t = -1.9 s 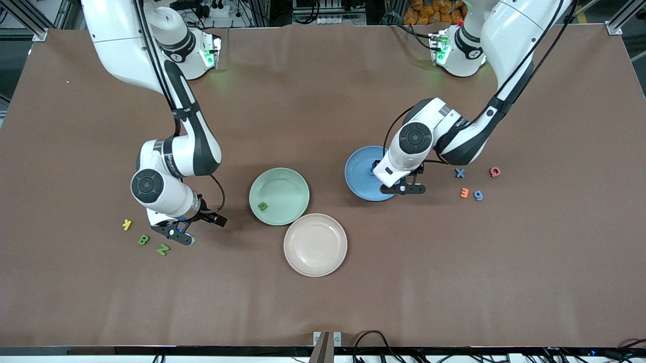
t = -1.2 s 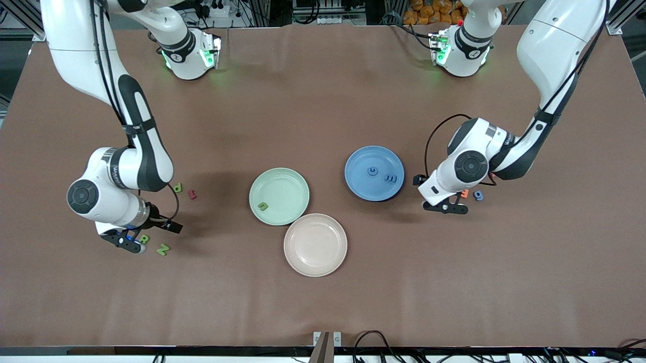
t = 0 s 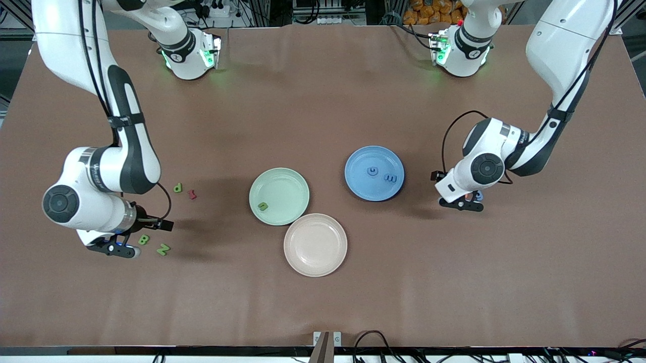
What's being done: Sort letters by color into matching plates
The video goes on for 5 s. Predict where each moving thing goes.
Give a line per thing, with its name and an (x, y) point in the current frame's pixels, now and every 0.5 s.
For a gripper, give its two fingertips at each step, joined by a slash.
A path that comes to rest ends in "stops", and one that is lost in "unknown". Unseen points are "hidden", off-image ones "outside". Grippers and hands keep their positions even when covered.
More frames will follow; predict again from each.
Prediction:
robot's left gripper: (439, 179)/(465, 183) (449, 171)/(475, 175) (446, 170)/(472, 175) (446, 171)/(472, 175) (446, 172)/(470, 177) (456, 175)/(465, 177) (456, 176)/(464, 177) (437, 175)/(446, 176) (416, 169)/(425, 169) (394, 168)/(403, 168) (384, 172)/(397, 173)
robot's right gripper: (142, 220)/(170, 226) (137, 221)/(166, 226) (136, 221)/(165, 226) (134, 223)/(163, 228) (133, 223)/(163, 228) (133, 224)/(162, 229) (133, 225)/(162, 230) (134, 227)/(163, 233) (141, 230)/(166, 241) (154, 231)/(175, 247) (150, 233)/(170, 249)

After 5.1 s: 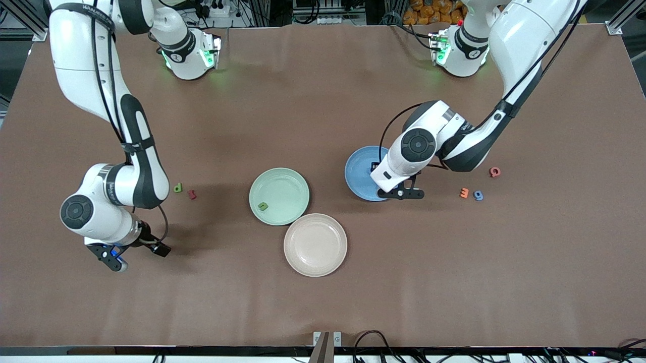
robot's left gripper: (381, 173)/(399, 174) (394, 184)/(422, 183) (431, 200)/(460, 198) (464, 210)/(491, 206) (482, 206)/(508, 201) (481, 198)/(507, 193) (472, 195)/(497, 189) (479, 198)/(504, 190) (469, 205)/(491, 194) stops
robot's right gripper: (148, 234)/(167, 250) (145, 237)/(164, 253) (150, 237)/(169, 252) (150, 239)/(170, 254) (152, 240)/(171, 255) (154, 242)/(170, 255) (159, 247)/(167, 254) (160, 248)/(168, 253) (160, 247)/(167, 253) (163, 244)/(171, 249) (176, 230)/(185, 232)

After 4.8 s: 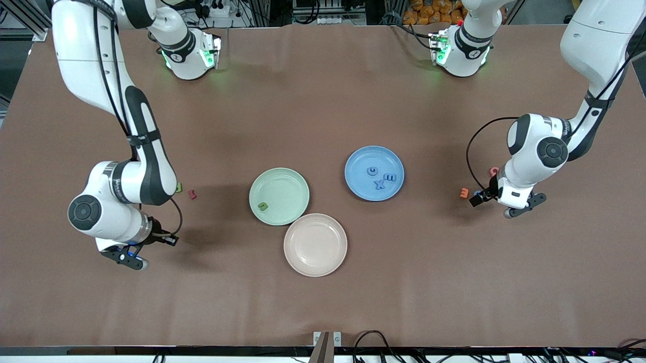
robot's left gripper: (474, 205)/(495, 193) (470, 203)/(491, 192) (470, 201)/(491, 190) (476, 200)/(483, 196) (477, 200)/(483, 196) (473, 203)/(480, 199) (470, 203)/(477, 200) (452, 196)/(460, 194) (432, 191)/(440, 190) (407, 181)/(415, 180) (390, 171)/(399, 169)
robot's right gripper: (167, 237)/(176, 240) (191, 225)/(202, 227) (219, 217)/(230, 218) (241, 207)/(252, 207) (257, 198)/(267, 198) (256, 195)/(276, 196) (241, 197)/(268, 200) (210, 210)/(237, 216) (176, 222)/(201, 232) (143, 229)/(165, 242) (126, 228)/(147, 242)

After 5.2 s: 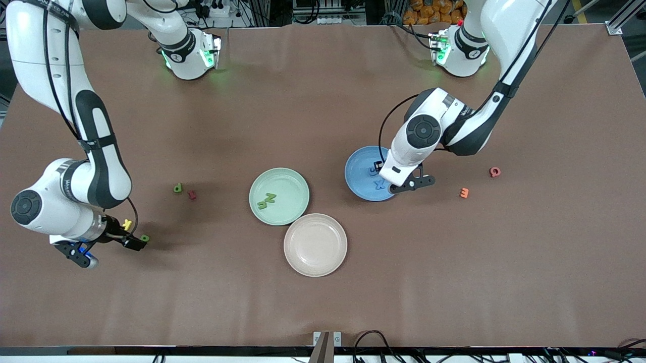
robot's left gripper: (384, 171)/(400, 167) (386, 179)/(413, 174) (401, 185)/(429, 185) (418, 192)/(447, 194) (439, 195)/(469, 200) (464, 187)/(496, 193) (480, 180)/(515, 186) (504, 172)/(541, 176) (519, 161)/(558, 164) (521, 151)/(561, 154) (535, 144)/(577, 146)
robot's right gripper: (124, 231)/(144, 245) (131, 232)/(150, 245) (133, 232)/(152, 245) (138, 234)/(151, 243) (140, 236)/(149, 242) (142, 237)/(149, 242) (145, 237)/(151, 241) (157, 235)/(164, 238) (170, 233)/(177, 236) (201, 225)/(208, 228) (236, 211)/(243, 214)

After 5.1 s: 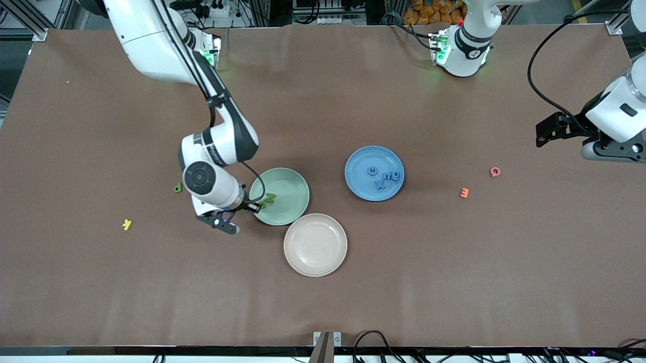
robot's right gripper: (245, 204)/(253, 207) (268, 189)/(276, 193) (258, 185)/(281, 197) (226, 201)/(251, 211) (195, 208)/(222, 209) (180, 201)/(207, 198) (173, 193)/(200, 185) (157, 196)/(183, 185) (159, 194)/(184, 183) stops

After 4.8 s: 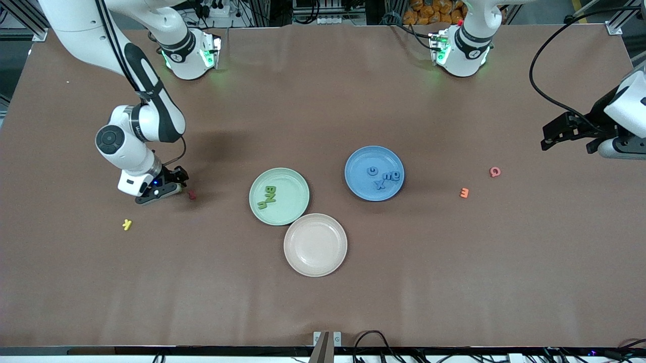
robot's right gripper: (162, 194)/(184, 184) (165, 194)/(182, 186) (171, 192)/(179, 189) (172, 192)/(178, 189) (169, 193)/(177, 190) (162, 194)/(170, 192) (177, 196)/(184, 195) (198, 192)/(206, 193) (230, 187)/(237, 189) (260, 189)/(267, 191) (258, 185)/(275, 191)

